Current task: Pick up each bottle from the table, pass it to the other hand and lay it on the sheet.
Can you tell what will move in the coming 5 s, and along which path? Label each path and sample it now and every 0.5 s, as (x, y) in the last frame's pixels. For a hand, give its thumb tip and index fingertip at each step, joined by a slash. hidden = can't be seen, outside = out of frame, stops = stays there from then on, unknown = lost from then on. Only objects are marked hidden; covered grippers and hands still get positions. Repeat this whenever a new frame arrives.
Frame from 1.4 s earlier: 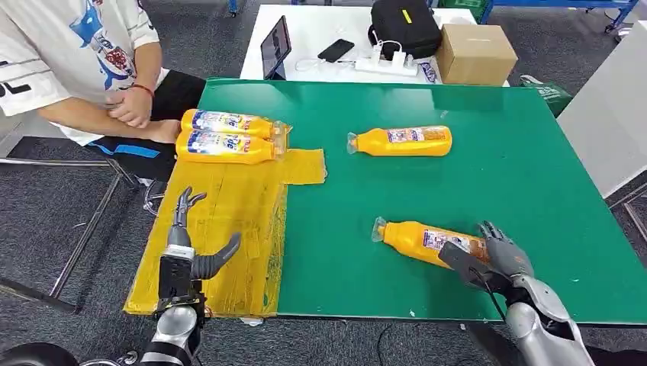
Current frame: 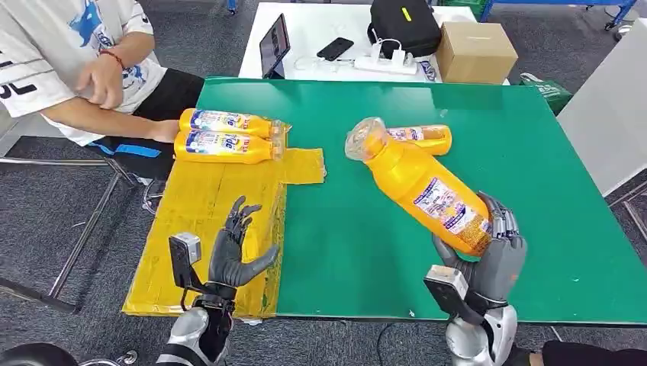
orange detergent bottle: (429, 192) (372, 214) (316, 236) (260, 258) (254, 260) (249, 263) (228, 232) (203, 189) (218, 209) (215, 220) (219, 221)
orange detergent bottle: (402, 141) (402, 141) (402, 141) (402, 141) (402, 141) (402, 141) (402, 141) (402, 141) (402, 141) (407, 147) (432, 181)
left robot hand: (277, 247)/(261, 206) (282, 258)/(272, 215) (288, 270)/(284, 223) (293, 282)/(295, 232) (287, 281)/(286, 237) (281, 279)/(277, 243) (268, 246)/(250, 208) (225, 211)/(194, 166) (219, 230)/(228, 188) (214, 238)/(227, 201) (214, 238)/(232, 203)
right robot hand: (435, 236)/(480, 193) (387, 257)/(420, 212) (338, 279)/(360, 230) (290, 300)/(300, 249) (285, 302)/(291, 250) (279, 303)/(282, 251) (261, 309)/(274, 246) (321, 275)/(319, 208) (404, 254)/(457, 160) (409, 253)/(464, 158) (393, 257)/(433, 161)
human hand on the left: (182, 123)/(182, 133) (182, 124)/(182, 134) (181, 125)/(181, 135) (181, 125)/(181, 135) (181, 126)/(180, 136) (181, 127)/(180, 138) (180, 128)/(179, 139) (180, 128)/(179, 139) (206, 110)/(208, 121) (322, 116)/(339, 127) (369, 167)/(383, 183)
human hand on the right: (79, 84)/(92, 101) (81, 79)/(91, 95) (83, 73)/(91, 88) (85, 68)/(90, 82) (142, 78)/(148, 85) (198, 89)/(206, 88) (198, 89)/(206, 88) (198, 89)/(206, 88) (198, 88)/(207, 86) (201, 83)/(212, 82) (211, 82)/(222, 80)

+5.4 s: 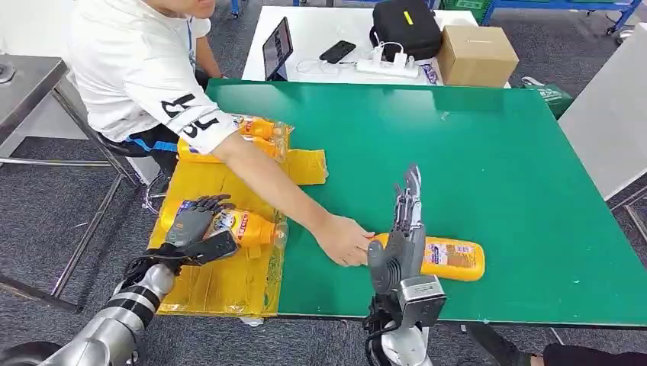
orange detergent bottle: (422, 256) (418, 256) (417, 257) (417, 257) (417, 256) (419, 253) (421, 250) (420, 239) (420, 228) (416, 217) (410, 197)
left robot hand: (212, 238)/(234, 204) (198, 215)/(182, 181) (190, 208)/(147, 175) (199, 224)/(151, 189) (222, 234)/(183, 196) (239, 239)/(207, 200) (242, 243)/(210, 203) (244, 242)/(213, 204) (246, 242)/(216, 204) (248, 242)/(219, 204) (254, 244)/(226, 205)
right robot hand: (374, 244)/(413, 167) (335, 246)/(381, 176) (335, 260)/(371, 200) (376, 278)/(394, 224) (392, 273)/(406, 217) (402, 267)/(408, 213) (408, 263)/(419, 216) (416, 257)/(429, 217) (424, 252)/(439, 219) (427, 248)/(444, 217) (418, 242)/(445, 198)
human hand on the left: (375, 235)/(376, 246) (337, 157)/(343, 167) (261, 103)/(266, 113) (178, 80)/(178, 91) (169, 66)/(169, 77) (164, 76)/(163, 86) (162, 85)/(160, 93) (164, 87)/(163, 95) (166, 89)/(166, 97) (170, 97)/(169, 105) (177, 126)/(174, 134)
human hand on the right: (214, 82)/(227, 81) (211, 81)/(224, 79) (206, 81)/(221, 77) (203, 83)/(220, 76) (203, 82)/(221, 76) (203, 83)/(220, 78) (202, 87)/(215, 81) stops

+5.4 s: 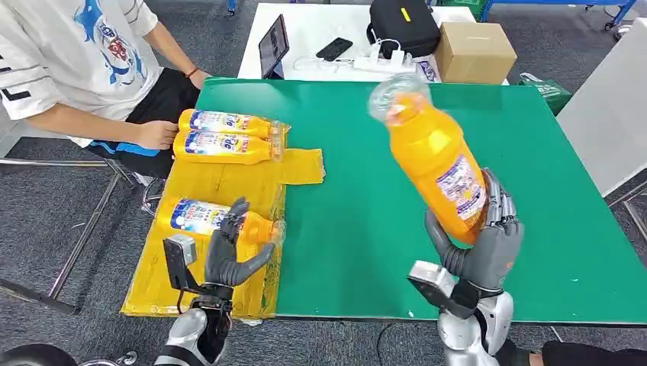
orange detergent bottle: (220, 221) (220, 221) (220, 209) (220, 196) (220, 183) stops
orange detergent bottle: (439, 165) (402, 179) (357, 206) (312, 234) (267, 261) (264, 263) (258, 262) (244, 251) (223, 254) (201, 256) (189, 253)
left robot hand: (273, 245)/(249, 203) (280, 248)/(271, 202) (280, 255)/(275, 209) (281, 263)/(278, 215) (281, 270)/(282, 221) (278, 271)/(277, 229) (273, 268)/(271, 233) (262, 254)/(258, 223) (240, 265)/(244, 230) (217, 276)/(231, 237) (204, 277)/(224, 237)
right robot hand: (429, 213)/(485, 170) (402, 227)/(451, 184) (366, 251)/(401, 205) (330, 275)/(350, 226) (293, 299)/(300, 247) (288, 300)/(295, 247) (280, 303)/(288, 246) (273, 304)/(289, 238) (325, 279)/(352, 218) (376, 254)/(414, 199) (396, 240)/(439, 185)
human hand on the left: (177, 125)/(175, 133) (177, 125)/(175, 133) (181, 136)/(179, 148) (184, 148)/(182, 163) (188, 159)/(186, 178) (180, 151)/(179, 170) (173, 144)/(173, 161) (176, 136)/(175, 152) (179, 131)/(178, 146) (182, 126)/(182, 139) (184, 122)/(184, 135)

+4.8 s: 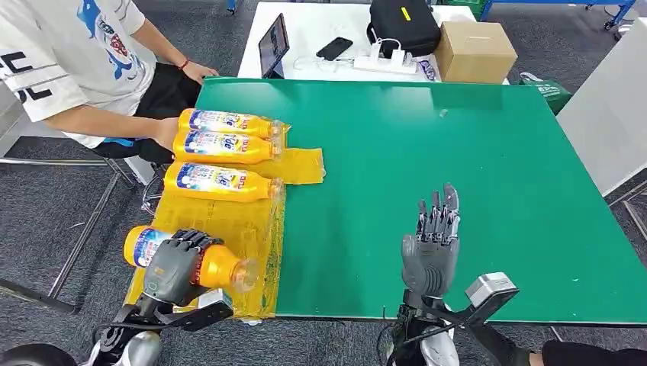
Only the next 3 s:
orange detergent bottle: (188, 258) (191, 247) (193, 236) (196, 225) stops
left robot hand: (203, 282)/(222, 241) (205, 270)/(225, 232) (207, 258)/(228, 223) (209, 246)/(231, 214) (182, 223)/(176, 190) (155, 201)/(121, 166) (128, 178)/(67, 142)
right robot hand: (407, 239)/(451, 187) (378, 241)/(422, 183) (349, 243)/(394, 179) (319, 246)/(365, 175) (314, 249)/(359, 183) (309, 252)/(352, 190) (304, 255)/(346, 198)
human hand on the left: (184, 122)/(184, 135) (184, 122)/(184, 135) (184, 122)/(184, 135) (184, 122)/(184, 135) (211, 99)/(213, 110) (238, 75)/(242, 85) (265, 52)/(271, 60)

